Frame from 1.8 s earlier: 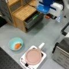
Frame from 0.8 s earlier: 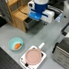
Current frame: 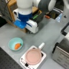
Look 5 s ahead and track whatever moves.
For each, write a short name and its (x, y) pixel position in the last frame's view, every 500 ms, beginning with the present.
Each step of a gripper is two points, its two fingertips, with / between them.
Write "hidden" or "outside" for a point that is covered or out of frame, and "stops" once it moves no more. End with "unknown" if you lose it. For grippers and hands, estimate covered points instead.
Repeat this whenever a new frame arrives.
gripper: (23, 28)/(30, 33) (18, 31)/(25, 36) (15, 33)/(22, 39) (13, 36)/(20, 41) (13, 39)/(19, 45) (12, 40)/(19, 46) (12, 40)/(19, 45) (11, 40)/(17, 45) (11, 40)/(17, 45) (11, 41)/(18, 46) (12, 42)/(19, 47)

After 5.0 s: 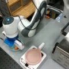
orange toy carrot: (18, 46) (18, 47) (18, 47) (18, 47) (18, 46) (17, 43) (21, 44) (28, 49) (33, 52) (34, 53) (33, 53)
gripper: (12, 42)/(19, 47) (12, 43)/(19, 48) (13, 43)/(19, 48) (16, 46)/(19, 49) (16, 46)/(18, 48) (16, 42)/(18, 44) (18, 43)/(21, 45) (27, 49)/(30, 51) (33, 53)/(36, 55) (32, 52)/(35, 54) (31, 52)/(34, 55)

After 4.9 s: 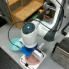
orange toy carrot: (33, 53) (33, 54) (33, 54) (33, 54) (34, 54) (34, 54) (34, 54) stops
gripper: (31, 52)/(34, 55) (31, 53)/(34, 56) (30, 54)/(33, 56) (30, 55)/(33, 58) (28, 53)/(35, 59) (28, 53)/(35, 59) (28, 50)/(36, 56) (29, 44)/(37, 50) (32, 36)/(42, 41) (36, 29)/(46, 33) (36, 21)/(44, 26)

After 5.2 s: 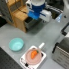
gray fabric drawer: (34, 18) (34, 18) (34, 18) (34, 18) (34, 18) (34, 18) (34, 18) (34, 18) (34, 18) (34, 18) (36, 19)
gripper: (35, 17)/(43, 21) (37, 12)/(44, 16) (37, 14)/(44, 18) (37, 15)/(43, 18) (36, 14)/(42, 17) (36, 14)/(42, 18) (36, 15)/(42, 19) (37, 16)/(43, 19) (37, 16)/(44, 19) (39, 17)/(46, 20) (41, 19)/(48, 22)

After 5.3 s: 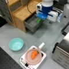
gripper: (42, 19)/(50, 23) (43, 20)/(50, 23) (43, 20)/(51, 23) (44, 21)/(51, 24) (43, 20)/(50, 24) (41, 19)/(48, 22) (42, 19)/(49, 23) (42, 22)/(51, 26) (39, 26)/(48, 30) stops

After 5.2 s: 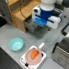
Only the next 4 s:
gripper: (39, 26)/(48, 30) (39, 26)/(48, 30) (39, 30)/(48, 35) (37, 35)/(46, 40) (35, 41)/(43, 46) (34, 43)/(42, 49) (33, 46)/(41, 51) (32, 46)/(40, 52) (31, 48)/(39, 54)

